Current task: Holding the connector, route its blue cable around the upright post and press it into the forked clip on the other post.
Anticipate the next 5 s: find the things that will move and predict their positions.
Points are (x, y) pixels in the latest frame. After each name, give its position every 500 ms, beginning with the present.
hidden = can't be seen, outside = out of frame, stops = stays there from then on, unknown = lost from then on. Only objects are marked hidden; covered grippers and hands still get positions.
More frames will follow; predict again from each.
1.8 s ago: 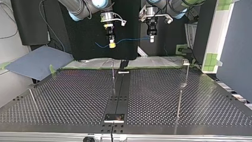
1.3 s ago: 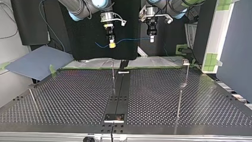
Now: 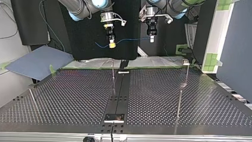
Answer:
thin blue cable: (125, 40) (125, 40) (125, 40) (125, 40) (125, 40) (125, 39) (127, 39) (126, 41) (128, 48) (128, 55) (133, 60)
robot's left gripper: (152, 41) (152, 41) (152, 41) (152, 41) (152, 41) (152, 40) (153, 37) (153, 40) (154, 46) (158, 49) (164, 55)
robot's right gripper: (113, 45) (113, 45) (113, 45) (113, 45) (113, 45) (113, 45) (112, 44) (111, 46) (112, 54) (110, 61) (113, 69)

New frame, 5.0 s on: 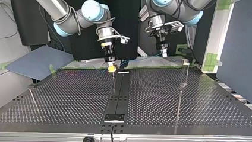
thin blue cable: (133, 60) (139, 69) (146, 78) (153, 87) (155, 94) (152, 97) (150, 96) (149, 91) (147, 88) (143, 87) (140, 83)
robot's left gripper: (164, 55) (178, 66) (196, 80) (205, 95) (211, 108) (207, 107) (195, 104) (195, 100) (189, 99) (185, 96) (184, 95)
robot's right gripper: (113, 69) (114, 76) (117, 82) (118, 90) (119, 93) (117, 94) (118, 90) (121, 83) (118, 79) (113, 74) (109, 68)

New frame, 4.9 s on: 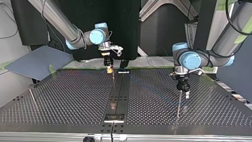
thin blue cable: (141, 84) (138, 80) (136, 76) (136, 72) (137, 69) (139, 70) (141, 67) (145, 63) (147, 62) stops
robot's right gripper: (110, 70) (102, 64) (94, 56) (90, 48) (94, 44) (97, 47) (100, 41) (100, 39) (99, 43) (97, 46) (93, 51)

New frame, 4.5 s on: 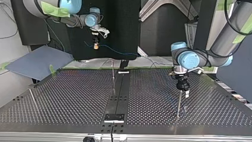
robot's left gripper: (184, 94) (184, 94) (185, 94) (185, 93) (182, 91) (185, 84) (191, 71) (202, 75) (212, 83) (214, 78) (203, 84)
robot's right gripper: (97, 46) (93, 51) (92, 58) (91, 55) (90, 55) (89, 55) (89, 55) (89, 56) (90, 56) stops

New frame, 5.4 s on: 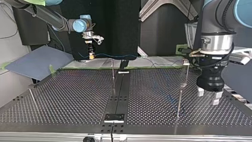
robot's left gripper: (210, 98) (201, 103) (199, 98) (195, 95) (194, 89) (200, 87) (201, 88) (197, 83) (181, 76) (166, 79) (152, 71)

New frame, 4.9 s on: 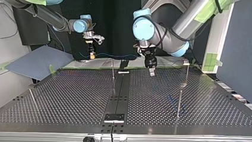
robot's left gripper: (153, 72) (154, 75) (162, 82) (162, 77) (164, 76) (163, 79) (171, 83) (176, 83) (179, 83) (174, 86) (170, 88)

